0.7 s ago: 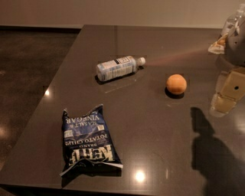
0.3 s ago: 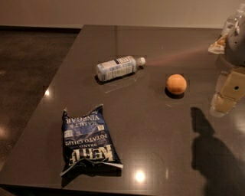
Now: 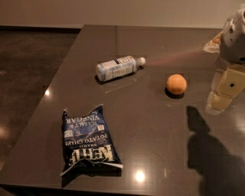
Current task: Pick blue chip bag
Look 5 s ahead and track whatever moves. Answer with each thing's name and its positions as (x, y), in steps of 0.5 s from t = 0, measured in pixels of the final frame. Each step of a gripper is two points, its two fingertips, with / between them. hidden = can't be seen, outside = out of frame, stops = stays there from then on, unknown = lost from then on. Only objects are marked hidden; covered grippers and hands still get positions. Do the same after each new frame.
blue chip bag: (88, 140) (88, 140) (88, 140) (88, 140) (88, 140) (88, 140) (88, 140) (87, 139) (86, 137) (86, 132) (88, 123)
robot gripper: (205, 49)/(212, 113) (164, 55)/(181, 118) (127, 67)/(154, 130) (98, 83)/(131, 145) (78, 99)/(115, 159) (62, 108)/(100, 167) (56, 111)/(93, 166) (61, 115)/(89, 159) (67, 121)/(85, 150) (72, 123)/(83, 140) (75, 117)/(84, 129)

